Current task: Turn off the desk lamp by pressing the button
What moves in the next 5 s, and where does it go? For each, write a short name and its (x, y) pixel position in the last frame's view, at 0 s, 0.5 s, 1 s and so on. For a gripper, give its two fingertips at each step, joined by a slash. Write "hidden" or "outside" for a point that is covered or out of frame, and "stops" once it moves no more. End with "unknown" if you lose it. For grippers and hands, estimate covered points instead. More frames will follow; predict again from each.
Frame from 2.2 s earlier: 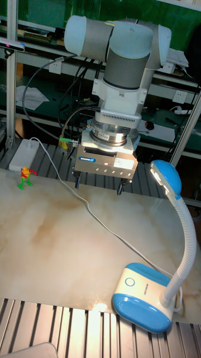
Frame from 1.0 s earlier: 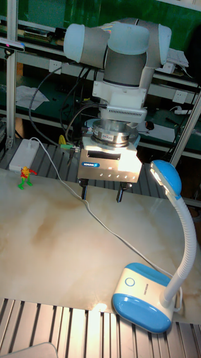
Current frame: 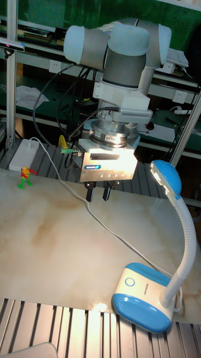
black two-finger parallel gripper: (90, 201)/(105, 200) (91, 199)/(107, 198) (94, 198)/(111, 197) (97, 197)/(115, 197) (99, 198)/(117, 197) (101, 199)/(120, 198) (105, 198)/(123, 196) (101, 198)/(119, 197) (96, 199)/(114, 198) (94, 200)/(112, 199) (92, 200)/(110, 200)

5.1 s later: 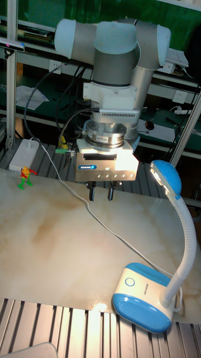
black two-finger parallel gripper: (92, 201)/(110, 200) (90, 212)/(108, 211) (93, 224)/(110, 223) (93, 234)/(110, 232) (93, 241)/(109, 238) (94, 247)/(109, 243) (94, 250)/(109, 247) (94, 255)/(110, 251) (95, 255)/(111, 252) (97, 255)/(113, 251) (98, 258)/(114, 255)

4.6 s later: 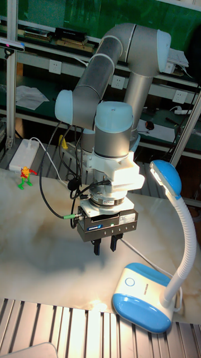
black two-finger parallel gripper: (97, 255)/(113, 251) (99, 259)/(114, 255) (100, 264)/(116, 260) (103, 270)/(119, 266) (107, 277)/(123, 273) (109, 282)/(124, 277) (110, 285)/(125, 281) (114, 285)/(129, 280) (115, 287)/(130, 282) (115, 288)/(130, 283) (115, 290)/(130, 285)

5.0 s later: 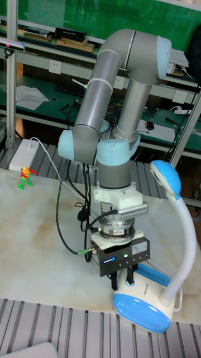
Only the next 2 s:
black two-finger parallel gripper: (115, 290)/(130, 285) (107, 274)/(123, 270) (99, 258)/(115, 256) (94, 245)/(111, 245) (94, 239)/(111, 241)

